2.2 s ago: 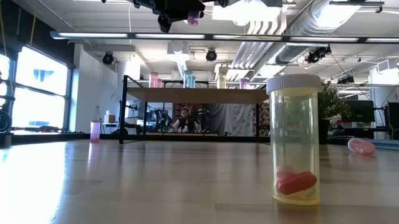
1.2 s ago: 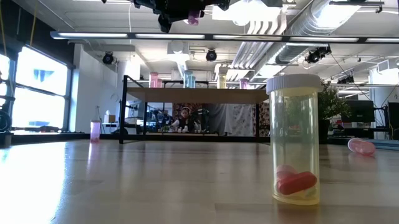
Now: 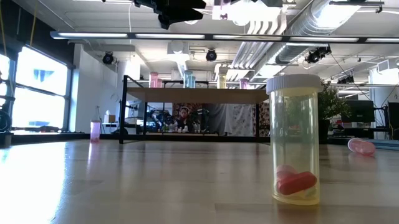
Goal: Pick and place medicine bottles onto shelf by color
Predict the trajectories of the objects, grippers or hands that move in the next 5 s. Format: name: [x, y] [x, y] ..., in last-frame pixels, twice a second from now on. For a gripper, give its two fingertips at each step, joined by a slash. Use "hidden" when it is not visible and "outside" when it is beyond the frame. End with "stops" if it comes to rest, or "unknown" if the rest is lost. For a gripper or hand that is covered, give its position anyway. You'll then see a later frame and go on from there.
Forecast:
purple pill bottle: [224, 9] [238, 27] [253, 46] [253, 67] [250, 77] [249, 80] stops
robot's left gripper: [204, 18]/[207, 10] [203, 19]/[206, 12] [203, 19]/[207, 11] [202, 20]/[206, 13] [202, 20]/[206, 13] [202, 20]/[206, 13] [202, 20]/[206, 13] [201, 22]/[206, 15] [187, 28]/[191, 21] [168, 15]/[171, 7] [164, 10]/[166, 2]
robot's right gripper: outside/[221, 2] outside [266, 28]/[269, 30] [249, 63]/[251, 64] [244, 74]/[246, 76] [244, 78]/[246, 79] [244, 78]/[247, 80] [244, 72]/[247, 73] [252, 60]/[256, 64] [269, 52]/[276, 59] [316, 67]/[327, 69]

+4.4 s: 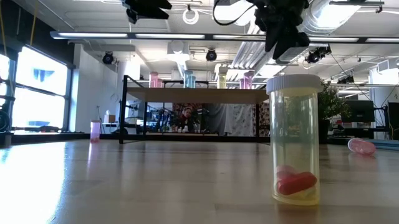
pink pill bottle: [362, 147] [362, 147] [362, 147] [357, 145] [349, 142] [341, 139] [257, 75] [202, 24] [175, 8] [167, 12] [159, 16]
robot's left gripper: [170, 19]/[173, 11] [164, 9]/[166, 1] [163, 11]/[165, 4] [163, 11]/[165, 4] [163, 11]/[165, 4] [160, 18]/[162, 9] [152, 25]/[151, 12] [151, 17]/[148, 0] [153, 14]/outside [148, 9]/outside [150, 20]/[144, 5]
robot's right gripper: [265, 54]/[271, 61] [304, 58]/[314, 62] [340, 94]/[356, 95] [351, 134]/[373, 135] [354, 151]/[377, 152] [349, 151]/[358, 152] [260, 86]/[265, 91] [206, 34]/[209, 39] [173, 15]/[176, 19] [164, 5]/[167, 11] [155, 18]/[157, 23]

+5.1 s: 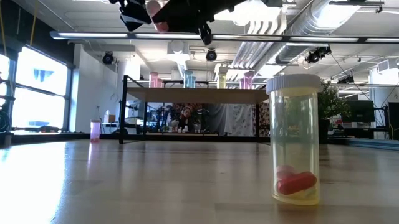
pink pill bottle: [158, 17] [158, 21] [159, 23] [159, 23] [157, 26] [153, 36] [148, 46] [151, 57] [150, 67] [149, 75] [149, 79]
robot's left gripper: [152, 23]/[146, 7] [163, 28]/[158, 12] [163, 28]/[158, 12] [162, 25]/[160, 16] [161, 26]/[159, 18] [151, 37]/[148, 30] [141, 42]/[140, 40] [152, 51]/[151, 50] [153, 67]/[153, 65] [149, 70]/[150, 68] [149, 73]/[150, 71]
robot's right gripper: [155, 21]/[158, 26] [157, 29]/[160, 34] [157, 27]/[159, 33] [156, 26]/[159, 32] [156, 26]/[160, 33] [157, 26]/[165, 40] [169, 29]/[177, 43] [188, 33]/[195, 44] [195, 42]/[202, 51] stops

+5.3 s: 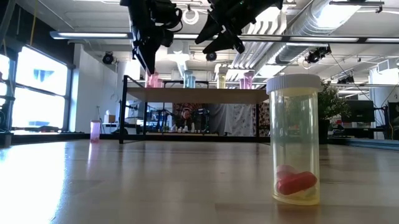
robot's left gripper: [150, 75]/[151, 73] [149, 75]/[151, 74] [148, 77]/[151, 74] [147, 73]/[150, 70] [145, 60]/[147, 58] [125, 41]/[128, 35] [108, 59]/[114, 57] [102, 81]/[109, 80] [97, 91]/[103, 92] [94, 99]/[101, 100] [89, 108]/[97, 106]
robot's right gripper: [196, 43]/[203, 52] [197, 45]/[203, 53] [197, 45]/[203, 53] [197, 45]/[203, 53] [197, 45]/[203, 53] [197, 45]/[203, 53] [197, 44]/[203, 53] [197, 44]/[203, 53] [197, 45]/[203, 53] [203, 43]/[208, 50] [221, 42]/[227, 48]

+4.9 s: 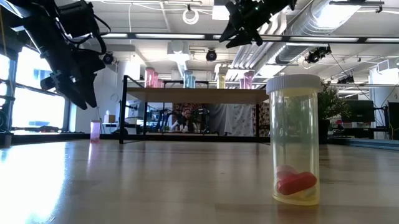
purple pill bottle: [95, 131] [95, 131] [95, 131] [95, 131] [95, 131] [95, 131] [95, 131] [94, 130] [92, 123] [89, 117] [92, 99]
robot's left gripper: [87, 107]/[96, 106] [88, 108]/[96, 107] [75, 118]/[86, 117] [78, 117]/[94, 114] [83, 124]/[100, 122] [89, 119]/[105, 117] [89, 121]/[105, 119] [89, 124]/[104, 123] [93, 126]/[101, 125] [92, 120]/[100, 120] [86, 98]/[93, 99]
robot's right gripper: [217, 42]/[224, 47] [234, 43]/[240, 46] [239, 46]/[245, 49] [239, 46]/[245, 49] [239, 46]/[245, 49] [240, 48]/[246, 51] stops

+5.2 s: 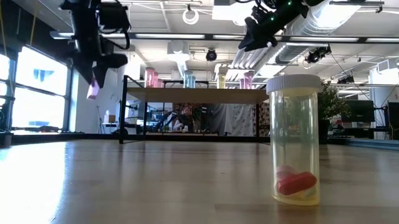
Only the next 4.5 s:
purple pill bottle: [94, 88] [122, 39] hidden hidden hidden hidden hidden hidden hidden hidden
robot's left gripper: [92, 87]/[99, 88] [120, 39]/[125, 38] [153, 7]/[156, 1] outside outside outside outside outside outside outside
robot's right gripper: [239, 49]/[245, 52] [230, 28]/[234, 33] outside/[217, 4] outside outside outside outside outside outside outside

